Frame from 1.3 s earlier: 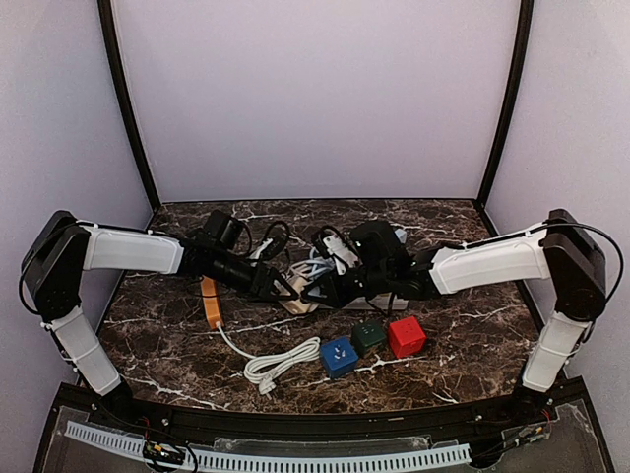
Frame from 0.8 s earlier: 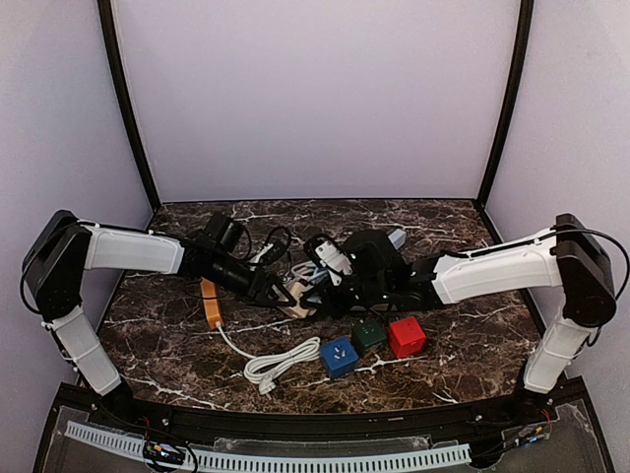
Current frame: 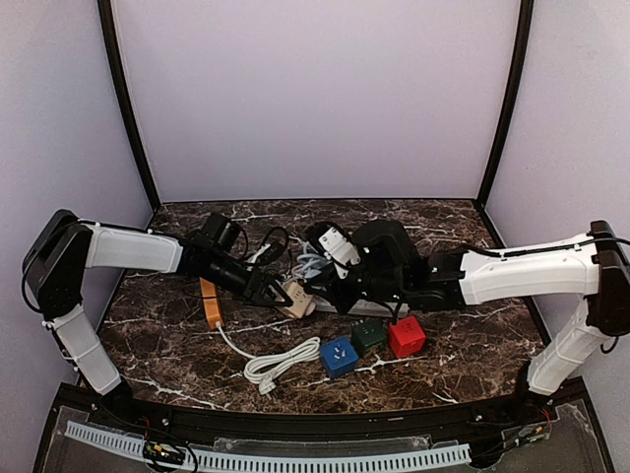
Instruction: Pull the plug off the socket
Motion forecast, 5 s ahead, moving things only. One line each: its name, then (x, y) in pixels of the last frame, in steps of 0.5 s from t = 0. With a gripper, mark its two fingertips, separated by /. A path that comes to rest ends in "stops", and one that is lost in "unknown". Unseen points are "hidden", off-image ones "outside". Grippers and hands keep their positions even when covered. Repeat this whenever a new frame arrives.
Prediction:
beige cube socket: (295, 301) (288, 291) (281, 282) (274, 275) (272, 279) (276, 277) (281, 277) (286, 282) (288, 284) (291, 286) (295, 289)
light blue cord with plug: (311, 266) (362, 270) (413, 274) (456, 280) (454, 285) (457, 290) (462, 294) stops
white power strip: (352, 304) (345, 300) (338, 296) (332, 293) (331, 294) (331, 294) (332, 296) (339, 299) (341, 300) (346, 302) (353, 303)
yellow cube socket: hidden hidden hidden (361, 277) (359, 278) (364, 278) (370, 280) (376, 282) hidden hidden hidden
mint green adapter: hidden hidden hidden (306, 269) (304, 272) (308, 274) (314, 277) (321, 281) hidden hidden hidden
left gripper: (292, 305)/(293, 298) (283, 295)/(285, 287) (274, 285)/(277, 277) (267, 278)/(269, 270) (265, 282)/(267, 274) (269, 278)/(271, 271) (274, 276)/(275, 270) (279, 282)/(279, 275) (281, 283)/(281, 276) (278, 285)/(278, 278) (272, 286)/(274, 280)
right gripper: (304, 290)/(307, 281) (354, 277)/(355, 268) (404, 265)/(403, 255) (446, 263)/(443, 252) (443, 266)/(441, 253) (409, 275)/(396, 259) (361, 287)/(348, 265) (304, 304)/(318, 276) (296, 308)/(309, 287) (296, 308)/(308, 291) (302, 309)/(310, 294)

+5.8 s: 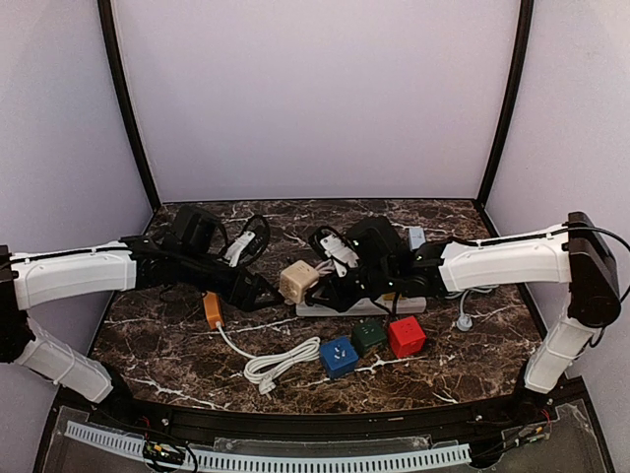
left gripper: (279, 303)/(283, 296) (294, 298)/(295, 289) (302, 295)/(300, 287) (303, 294)/(302, 286) (303, 296)/(301, 288) (304, 297)/(302, 289) (302, 292)/(300, 284) stops

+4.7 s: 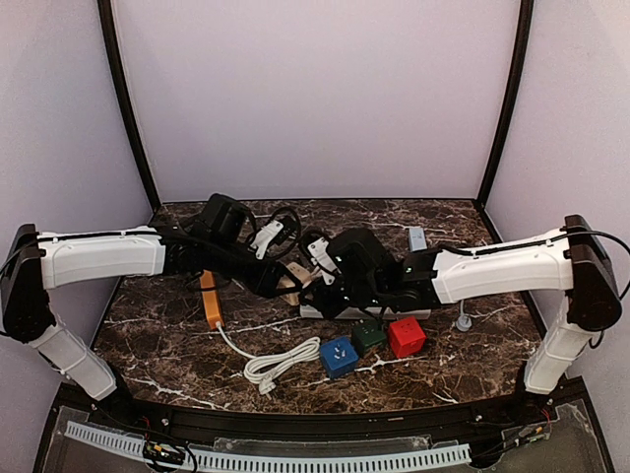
beige cube socket: (295, 283) (292, 283) (289, 283) (289, 283) (285, 282) (283, 283) (285, 284) stops

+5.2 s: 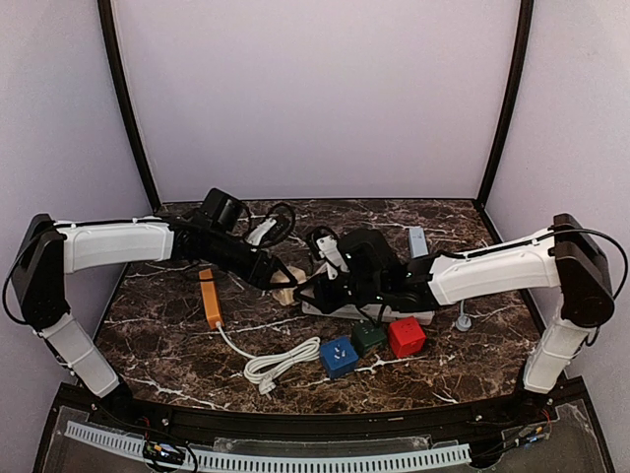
pink round socket: hidden hidden hidden hidden hidden hidden hidden hidden (363, 236) (371, 245) (372, 246)
white plug with bundled cord: hidden (285, 306) (285, 305) (289, 302) hidden hidden hidden hidden (293, 295) stops
left gripper: (296, 285)/(294, 278) (290, 282)/(290, 275) (287, 283)/(287, 276) (293, 286)/(291, 279) (292, 287)/(290, 280) (289, 287)/(287, 279) (286, 287)/(283, 279) (285, 285)/(282, 278) stops
right gripper: (293, 297)/(296, 288) (289, 299)/(293, 290) (289, 299)/(293, 290) (293, 297)/(296, 288) (291, 295)/(294, 285) (287, 292)/(291, 283) (283, 289)/(287, 280) (329, 250)/(330, 239) (389, 205)/(387, 194) (429, 250)/(428, 240) (435, 263)/(430, 248)

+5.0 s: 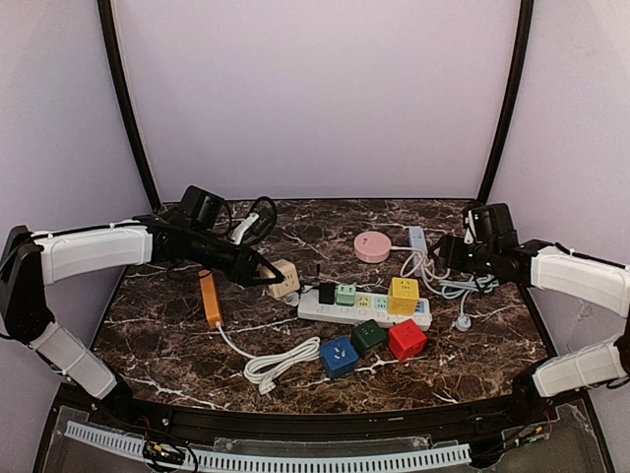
beige cube socket: (282, 279) (284, 279) (287, 280) (286, 275) (282, 270) (280, 266) (283, 266) (291, 267) (291, 259) (286, 270) (287, 277)
white power strip: (364, 309) (366, 310) (368, 311) (370, 311) (371, 311) (370, 311) (371, 311) (376, 312) (381, 310) (380, 314) (380, 316)
yellow cube socket: (403, 296) (405, 296) (407, 297) hidden hidden hidden hidden hidden (420, 296) stops
mint green adapter: (345, 295) (348, 296) (350, 297) hidden hidden hidden hidden hidden (366, 297) (365, 301) (364, 305)
black adapter: (327, 294) (329, 295) (331, 297) hidden hidden hidden hidden hidden (346, 297) (344, 303) (344, 306)
white plug with bundled cord: (291, 297) (292, 298) (293, 300) (293, 297) (291, 293) (290, 292) (293, 293) (301, 295) (304, 291) (302, 299) (302, 303)
left gripper: (283, 281)/(282, 273) (285, 280)/(283, 274) (286, 279)/(285, 273) (285, 273)/(284, 266) (280, 266)/(279, 259) (278, 262)/(277, 255) (274, 256)/(274, 249) (268, 250)/(271, 241) (286, 289)/(284, 275) (293, 290)/(290, 278) (291, 289)/(288, 280)
right gripper: (435, 263)/(429, 248) (411, 256)/(403, 244) (355, 271)/(348, 258) (305, 295)/(305, 280) (286, 303)/(295, 287) (279, 300)/(291, 287) (284, 296)/(294, 285) (294, 296)/(299, 286) (295, 290)/(299, 280) (293, 297)/(297, 287) (294, 301)/(298, 291)

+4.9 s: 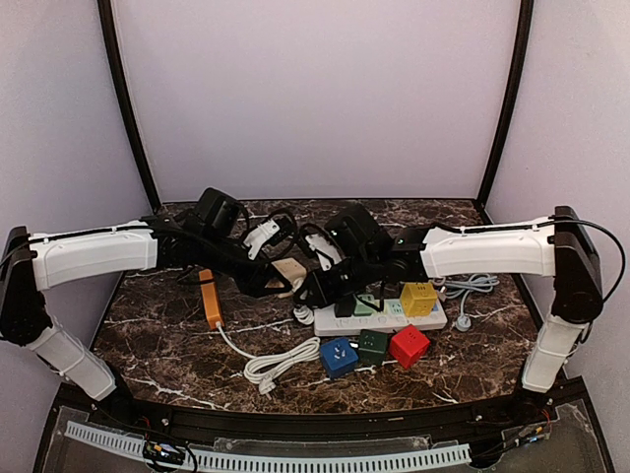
beige cube socket: (286, 277) (288, 276) (290, 274) (281, 274) (280, 272) (277, 268) (278, 264) (275, 258) (271, 252) (269, 254) (263, 263)
white power strip: (380, 316) (380, 316) (381, 315) (381, 314) (381, 314) (379, 312) (379, 312) (377, 311) (374, 309) (373, 309) (362, 313)
mint green adapter: (364, 305) (364, 304) (364, 303) (364, 303) hidden hidden hidden hidden hidden hidden (345, 302)
white plug with bundled cord: (302, 303) (302, 302) (303, 301) (299, 296) (295, 291) (291, 280) (293, 278) (294, 276) (294, 274) (292, 275) (282, 285)
left gripper: (291, 289)/(288, 280) (292, 289)/(289, 280) (294, 287)/(291, 278) (286, 283)/(283, 276) (285, 281)/(282, 273) (281, 275)/(278, 268) (281, 271)/(278, 264) (278, 267)/(275, 260) (276, 264)/(273, 257) (275, 265)/(272, 258) (268, 272)/(265, 264)
right gripper: (294, 301)/(298, 291) (295, 300)/(299, 291) (297, 298)/(301, 289) (290, 294)/(295, 285) (280, 293)/(291, 283) (276, 297)/(289, 284) (285, 299)/(292, 289) (292, 297)/(297, 288) (298, 294)/(303, 286) (296, 293)/(305, 283) (276, 289)/(300, 279)

